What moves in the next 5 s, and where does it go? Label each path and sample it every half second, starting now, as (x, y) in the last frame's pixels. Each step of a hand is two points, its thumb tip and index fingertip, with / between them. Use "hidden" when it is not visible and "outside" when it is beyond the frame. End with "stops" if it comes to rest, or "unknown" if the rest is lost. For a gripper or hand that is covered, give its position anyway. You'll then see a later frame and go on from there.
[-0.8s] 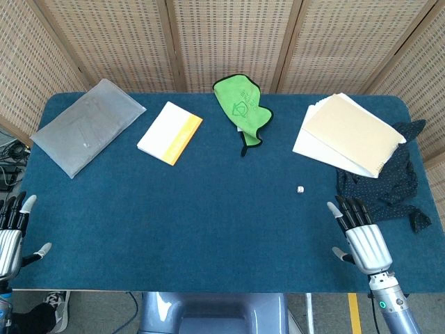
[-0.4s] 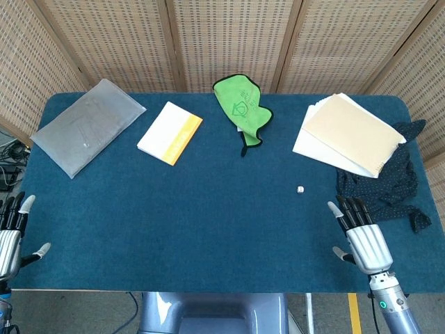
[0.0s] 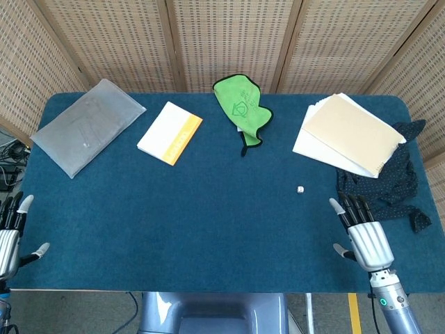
small white die: (300, 189) (300, 189) (300, 189) (300, 189) (300, 189) (300, 189) (300, 188) (295, 186) (280, 188) (273, 197) (281, 206)
right robot hand: (334, 245)/(331, 199) (313, 219)/(308, 191) (301, 195)/(300, 175) (305, 193)/(307, 177) (303, 194)/(304, 181) (301, 194)/(302, 183) (300, 193)/(301, 184) (296, 190)/(297, 182) (283, 191)/(281, 175) (281, 196)/(277, 169) (307, 218)/(303, 179)

